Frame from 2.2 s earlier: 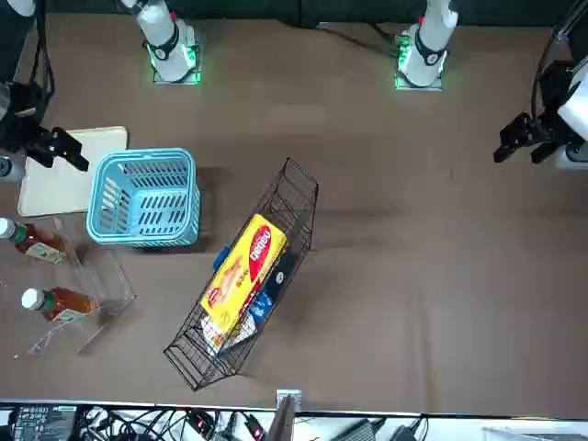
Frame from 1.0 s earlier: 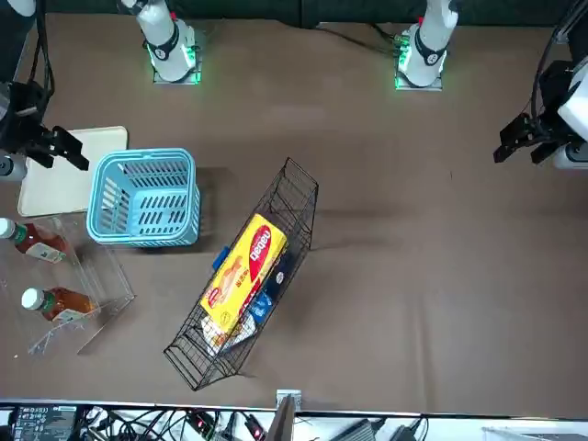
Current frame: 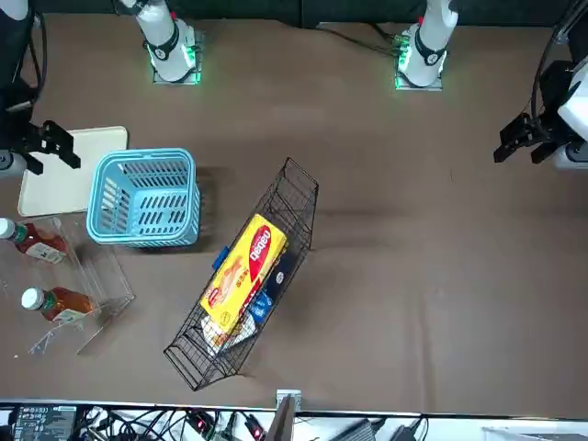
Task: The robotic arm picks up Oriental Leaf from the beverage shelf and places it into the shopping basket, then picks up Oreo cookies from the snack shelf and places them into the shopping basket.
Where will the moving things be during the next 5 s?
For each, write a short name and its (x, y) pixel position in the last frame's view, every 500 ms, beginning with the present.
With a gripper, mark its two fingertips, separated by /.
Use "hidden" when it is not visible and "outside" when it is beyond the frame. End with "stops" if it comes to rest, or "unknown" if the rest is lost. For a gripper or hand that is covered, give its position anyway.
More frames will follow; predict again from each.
left gripper: (79, 167)/(41, 173) (52, 171)/(17, 183) (30, 175)/(0, 189) outside outside (6, 211)/(0, 234) (16, 224)/(0, 245) (24, 227)/(1, 249) (30, 228)/(6, 252) (32, 229)/(8, 252) (29, 231)/(12, 249)

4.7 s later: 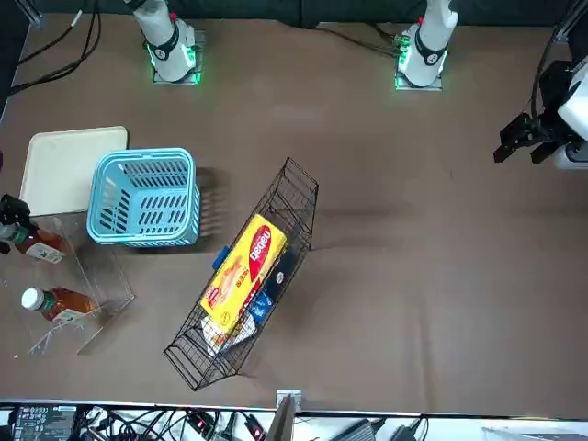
Oriental Leaf tea bottle: (35, 241) (35, 242) (35, 242) (28, 236) (21, 222) (29, 196) (71, 181) (103, 181) (118, 190) (131, 201) (140, 206)
left gripper: (32, 229)/(8, 252) (28, 232)/(14, 247) (28, 232)/(14, 247) (18, 223)/(6, 238) (8, 207)/(0, 223) (15, 182)/(8, 197) (62, 170)/(47, 183) (98, 170)/(85, 182) (116, 180)/(103, 191) (130, 190)/(118, 201) (139, 195)/(127, 206)

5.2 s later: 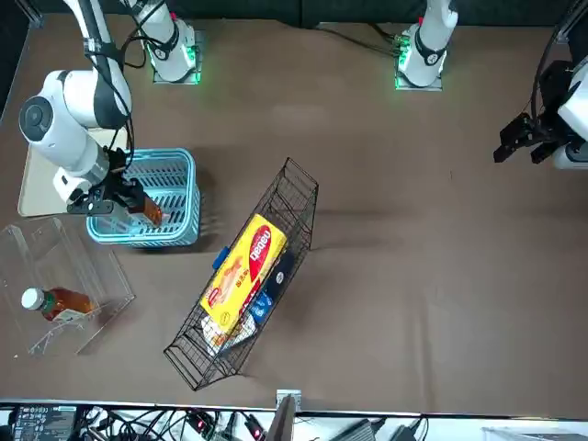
left gripper: (141, 197)/(129, 207) (139, 199)/(119, 205) (134, 198)/(105, 201) (108, 181)/(75, 182) (96, 168)/(61, 172) (109, 166)/(75, 181) (127, 157)/(101, 183) (140, 160)/(121, 198) (150, 179)/(131, 219) (170, 191)/(152, 229) (184, 199)/(167, 236)

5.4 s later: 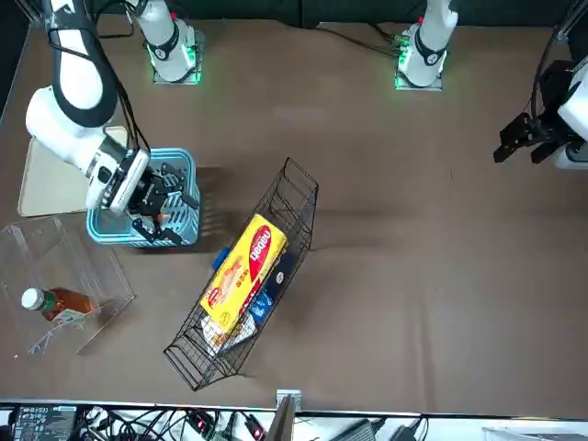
left gripper: (197, 205)/(180, 242) (209, 216)/(192, 250) (215, 228)/(199, 265) (221, 235)/(205, 271) (228, 242)/(210, 276) (233, 247)/(216, 281) (234, 252)/(219, 283) (232, 256)/(220, 280) (231, 258)/(219, 280) stops

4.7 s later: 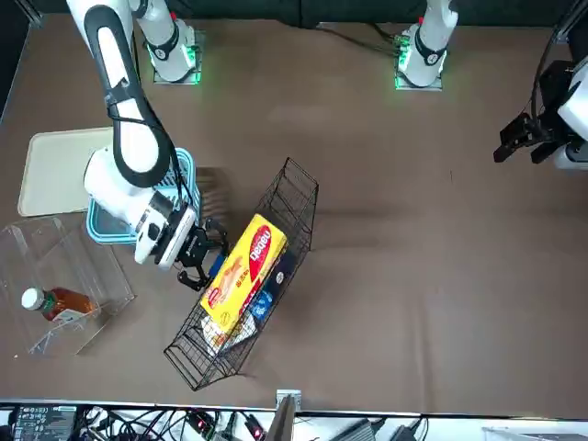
blue Oreo cookie box: (241, 286) (238, 286) (235, 287) (218, 273) (196, 252) (155, 222) (122, 200) (99, 186) (95, 173) (118, 165) (138, 165)
left gripper: (230, 258)/(218, 280) (226, 258)/(214, 281) (223, 257)/(210, 282) (202, 240)/(187, 268) (182, 218)/(165, 250) (141, 188)/(123, 222) (106, 167)/(87, 200) (82, 155)/(63, 186) (82, 145)/(60, 173) (119, 147)/(97, 165) (141, 152)/(121, 165)

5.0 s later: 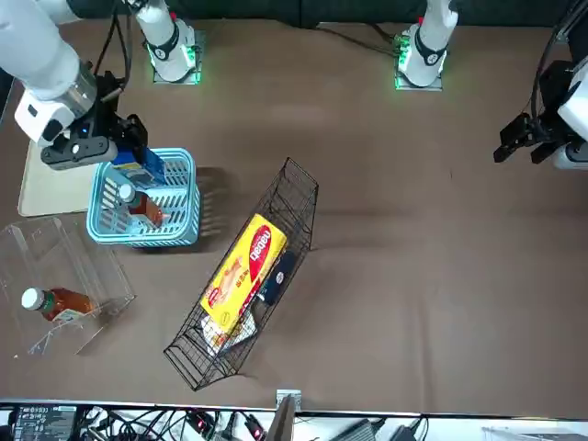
blue Oreo cookie box: (138, 165) (153, 182) (164, 195) (168, 202) stops
left gripper: (141, 152)/(121, 165) (156, 171)/(138, 181) (168, 185)/(151, 194) (174, 191)/(156, 199) (178, 196)/(161, 203) (181, 200)/(157, 205) (182, 204)/(153, 206) (170, 202)/(141, 202) (152, 189)/(121, 190) (128, 173)/(93, 174) (97, 164)/(62, 165)

